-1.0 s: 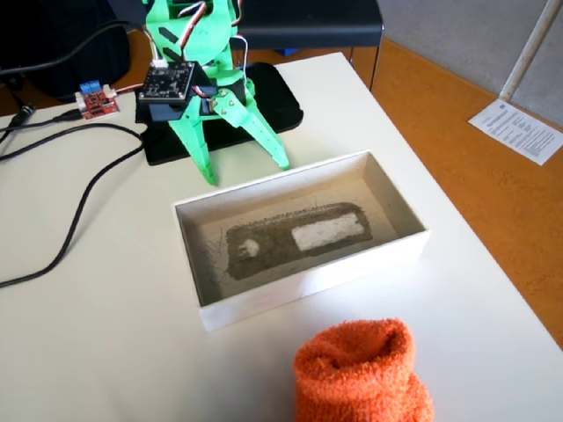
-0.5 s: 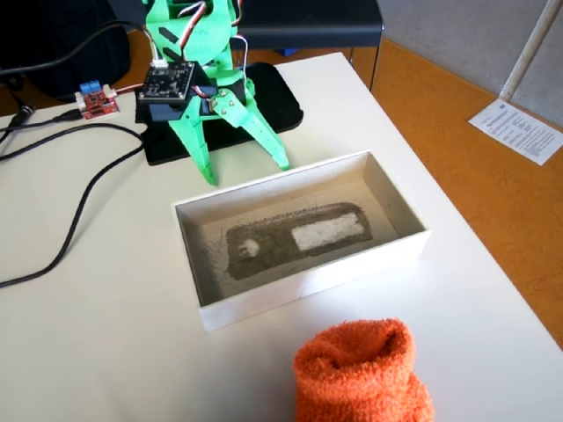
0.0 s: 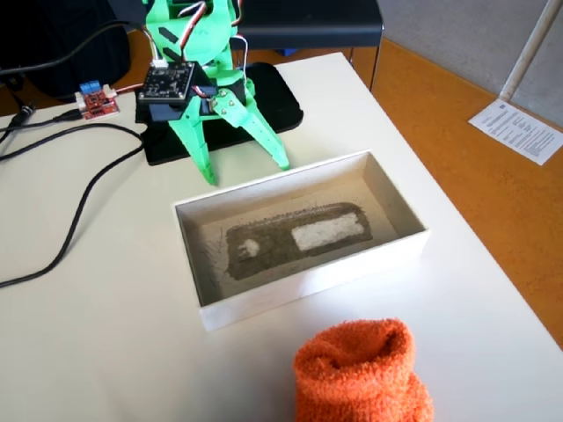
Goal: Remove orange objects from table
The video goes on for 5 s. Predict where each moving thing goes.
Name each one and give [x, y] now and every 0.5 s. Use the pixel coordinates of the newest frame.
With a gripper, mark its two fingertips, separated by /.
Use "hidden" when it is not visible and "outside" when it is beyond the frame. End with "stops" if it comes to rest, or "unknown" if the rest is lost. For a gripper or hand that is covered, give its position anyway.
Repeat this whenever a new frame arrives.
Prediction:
orange fuzzy sock: [362, 382] [362, 382] [362, 382] [362, 382] [362, 382] [362, 382] [362, 382] [355, 387] [349, 393] [347, 392] [303, 147]
green gripper: [215, 185]/[287, 169] [215, 185]/[287, 169] [215, 185]/[287, 169] [215, 185]/[287, 169] [207, 192]/[281, 166] [200, 189]/[340, 138] [238, 387]/[362, 338] [261, 399]/[362, 356] [285, 411]/[362, 373] [302, 411]/[373, 375] [231, 106]/[322, 81]

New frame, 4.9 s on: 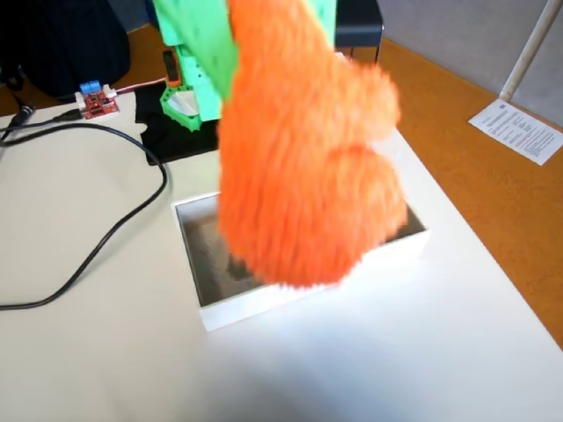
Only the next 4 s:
orange fuzzy sock: [304, 149] [297, 136] [296, 148] [347, 129] [426, 88] hidden hidden hidden hidden
green gripper: [225, 102]/[325, 77] [253, 123]/[308, 95] [258, 138]/[305, 110] [316, 128]/[353, 97] [400, 99]/[428, 65] outside outside [225, 180]/[324, 137] [212, 184]/[292, 163]

